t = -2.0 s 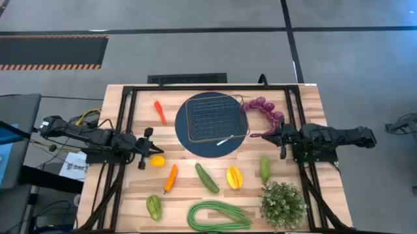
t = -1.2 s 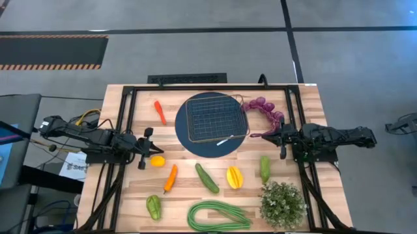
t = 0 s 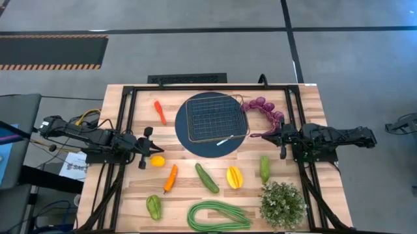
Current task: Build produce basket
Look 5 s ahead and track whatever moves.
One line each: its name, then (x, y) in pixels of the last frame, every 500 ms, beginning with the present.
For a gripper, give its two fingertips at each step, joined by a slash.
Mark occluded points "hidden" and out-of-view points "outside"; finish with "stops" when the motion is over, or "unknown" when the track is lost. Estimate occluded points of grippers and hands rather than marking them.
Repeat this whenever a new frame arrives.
robot's left gripper: (164, 151)/(164, 151) (164, 149)/(164, 149) (164, 146)/(164, 146) (168, 145)/(168, 145) (166, 130)/(166, 130) (163, 124)/(163, 124) (164, 125)/(164, 125) (160, 132)/(160, 133) (164, 121)/(163, 125) (162, 109)/(165, 112) (166, 113)/(169, 114)
robot's right gripper: (261, 138)/(261, 136) (261, 134)/(261, 133) (262, 132)/(262, 131) (266, 124)/(266, 123) (271, 119)/(271, 118) (271, 119)/(270, 118) (270, 119)/(270, 119) (270, 120)/(270, 119) (271, 119)/(271, 118) (284, 110)/(283, 108) (297, 107)/(295, 101)

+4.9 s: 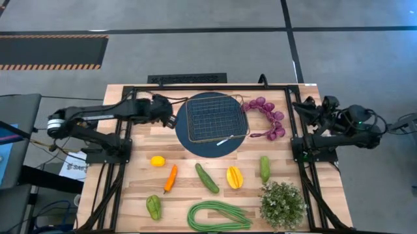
red-orange carrot: hidden (160, 112) (160, 112) (160, 112) (160, 112) (161, 112) (162, 112) (176, 87) (189, 72) (200, 93) (211, 114)
robot's left gripper: (165, 111)/(169, 113) (163, 115)/(169, 117) (158, 115)/(164, 115) (161, 112)/(166, 111) (157, 114)/(162, 113) (160, 116)/(165, 115) (163, 114)/(163, 114) (177, 88)/(177, 88) (197, 77)/(197, 77) (225, 105)/(225, 105) (218, 112)/(220, 116)
robot's right gripper: (295, 108)/(293, 103) (300, 107)/(298, 100) (314, 103)/(311, 97) (326, 102)/(323, 96) (326, 102)/(323, 96) (328, 101)/(325, 95) stops

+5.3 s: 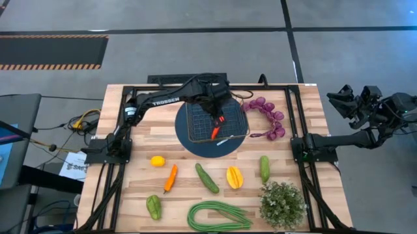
robot's left gripper: (216, 110)/(218, 114) (217, 111)/(217, 112) (218, 112)/(218, 113) (201, 110)/(201, 110) (177, 113)/(177, 113) (169, 161)/(170, 162) (168, 168)/(171, 171) (186, 155)/(190, 158) (195, 141)/(198, 146) (194, 135)/(197, 141) (193, 134)/(195, 139)
robot's right gripper: (329, 100)/(326, 94) (329, 100)/(326, 94) (329, 100)/(326, 94) (329, 100)/(326, 94) (329, 101)/(326, 95) (329, 101)/(326, 96) (329, 100)/(325, 95) (300, 116)/(300, 112) (280, 133)/(284, 126) (260, 138)/(264, 131) (260, 139)/(264, 133)

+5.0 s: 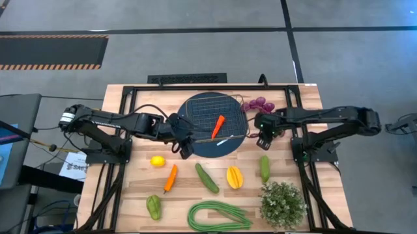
string of purple onions: (267, 118) (267, 118) (268, 121) (268, 118) (263, 105) (258, 92) (248, 100) (237, 113) (228, 121) stops
robot's right gripper: (260, 139)/(264, 133) (260, 138)/(263, 132) (262, 144)/(264, 139) (260, 140)/(261, 140) (262, 121)/(262, 121) (257, 88)/(257, 87) (225, 118)/(225, 117) (214, 130)/(214, 130) stops

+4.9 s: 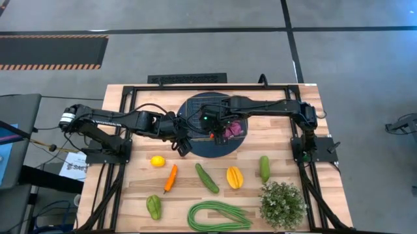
string of purple onions: (227, 122) (226, 117) (223, 110) (222, 114) stops
robot's right gripper: (212, 131)/(212, 128) (213, 122)/(213, 121) (214, 112)/(214, 111) (211, 122)/(211, 121) (211, 126)/(211, 121) (213, 124)/(214, 116) (246, 123)/(249, 116) (271, 140)/(276, 135) (272, 151)/(279, 146) (263, 160)/(271, 157) (264, 162)/(275, 159)

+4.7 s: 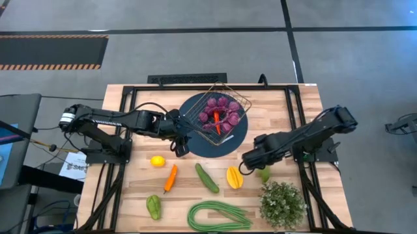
light green gourd: (265, 169) (267, 169) (265, 170) (264, 171) (263, 172) (255, 163) (246, 130) (235, 109) (226, 108) (221, 113) (219, 113)
robot's right gripper: (263, 161)/(271, 158) (259, 165)/(269, 164) (260, 165)/(270, 164) (259, 167)/(268, 167) (258, 171)/(262, 170) (248, 163)/(252, 163) (240, 123)/(244, 121) (229, 96)/(233, 95) (221, 111)/(224, 110) (216, 114)/(219, 113) (213, 110)/(216, 109)

